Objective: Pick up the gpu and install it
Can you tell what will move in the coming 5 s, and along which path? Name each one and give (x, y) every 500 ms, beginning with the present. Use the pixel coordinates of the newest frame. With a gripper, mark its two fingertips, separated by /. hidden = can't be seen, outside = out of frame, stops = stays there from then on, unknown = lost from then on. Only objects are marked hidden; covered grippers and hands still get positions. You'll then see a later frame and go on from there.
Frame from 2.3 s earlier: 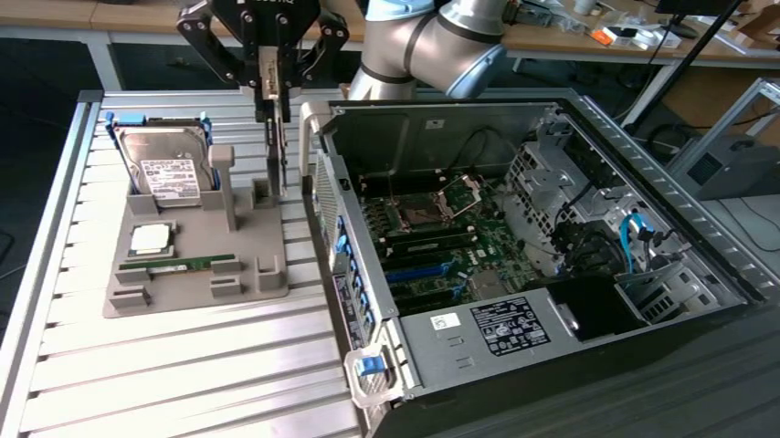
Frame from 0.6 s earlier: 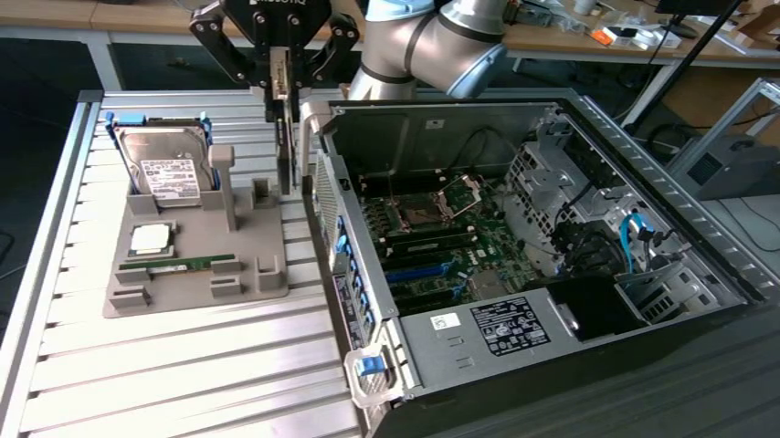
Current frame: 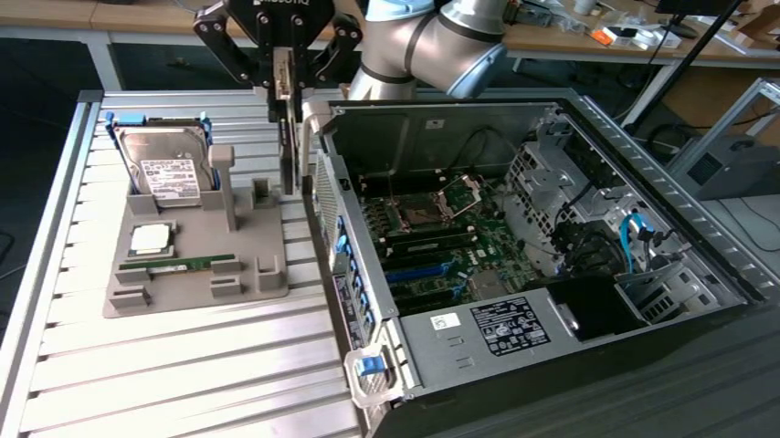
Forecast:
graphics card: (289, 129) (291, 129) (294, 129) (297, 129) (301, 129) (305, 129) (308, 129) (311, 129) (314, 129) (316, 129) (320, 129)
gripper: (294, 115)/(276, 115) (297, 115)/(279, 115) (299, 115)/(282, 115) (302, 115)/(284, 115) (306, 115)/(289, 115) (310, 115)/(293, 115) (313, 115)/(296, 115) (315, 115)/(298, 115) (318, 114)/(300, 115) (321, 114)/(303, 114) (324, 114)/(307, 114)

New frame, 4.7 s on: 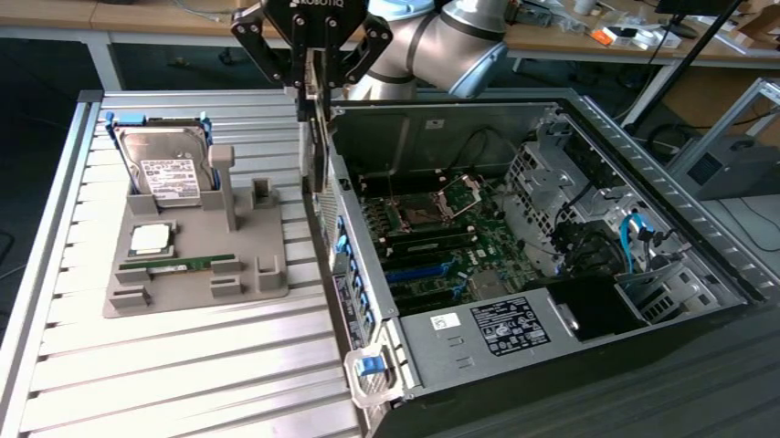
graphics card: (318, 129) (321, 129) (324, 129) (326, 129) (329, 129) (332, 129) (335, 129) (338, 129) (340, 129) stops
gripper: (322, 114)/(305, 114) (325, 114)/(308, 114) (327, 114)/(310, 114) (330, 114)/(313, 114) (333, 114)/(316, 114) (335, 114)/(318, 114) (338, 114)/(321, 114) (341, 114)/(324, 114) (344, 114)/(327, 114) stops

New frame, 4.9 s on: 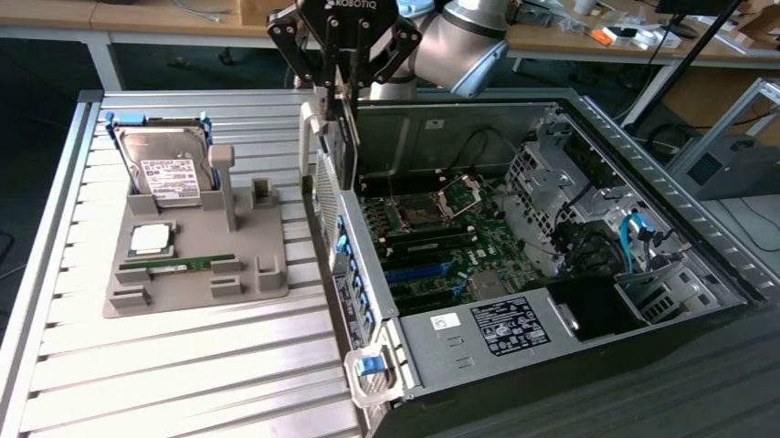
graphics card: (345, 129) (347, 129) (349, 129) (351, 129) (354, 129) (358, 129) (361, 130) (364, 130) (368, 130) (370, 130) (374, 130)
gripper: (348, 113)/(332, 114) (351, 113)/(334, 113) (353, 113)/(336, 113) (354, 113)/(338, 113) (357, 113)/(341, 113) (360, 113)/(344, 113) (363, 113)/(347, 113) (368, 113)/(352, 113) (371, 114)/(355, 114) (374, 114)/(358, 114) (378, 115)/(362, 115)

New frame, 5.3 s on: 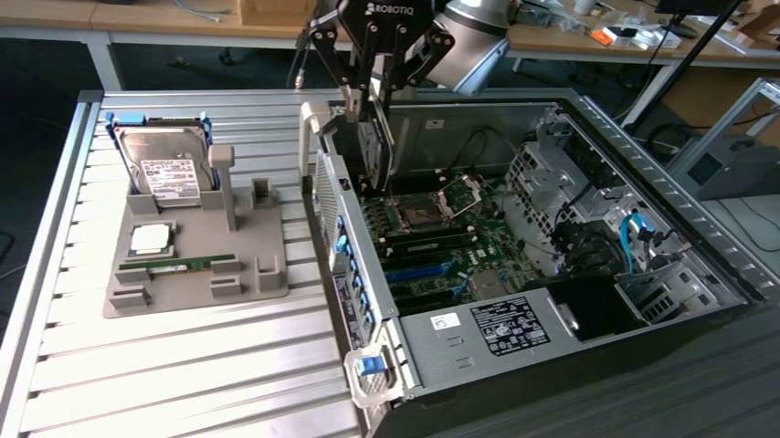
graphics card: (377, 130) (380, 130) (382, 130) (385, 130) (388, 130) (391, 131) (393, 131) (395, 131) (397, 131) stops
gripper: (379, 115)/(363, 115) (382, 115)/(366, 115) (384, 116)/(369, 116) (388, 116)/(372, 116) (390, 116)/(375, 116) (393, 116)/(377, 116) (395, 116)/(379, 116) (397, 116)/(381, 117) (399, 117)/(384, 117) stops

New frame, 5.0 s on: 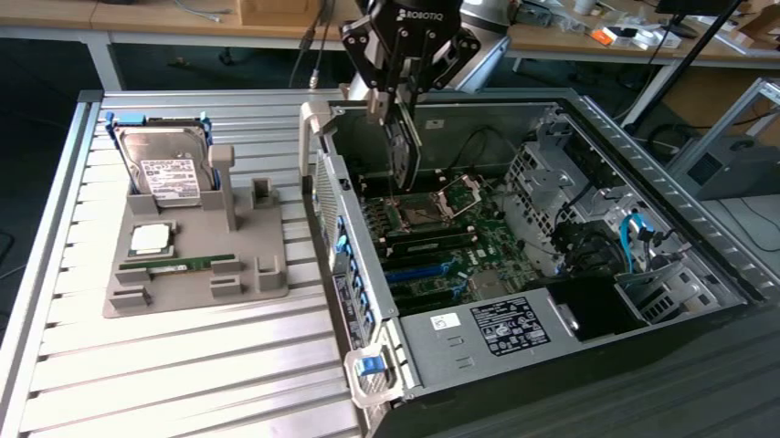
graphics card: (402, 131) (406, 131) (409, 131) (413, 131) (416, 131) (419, 131) (421, 131) (426, 132) (431, 133) stops
gripper: (404, 117)/(388, 117) (407, 117)/(391, 117) (411, 117)/(396, 117) (415, 117)/(400, 118) (417, 118)/(402, 118) (420, 118)/(405, 118) (423, 118)/(408, 118) (426, 118)/(411, 118) (431, 119)/(417, 119) stops

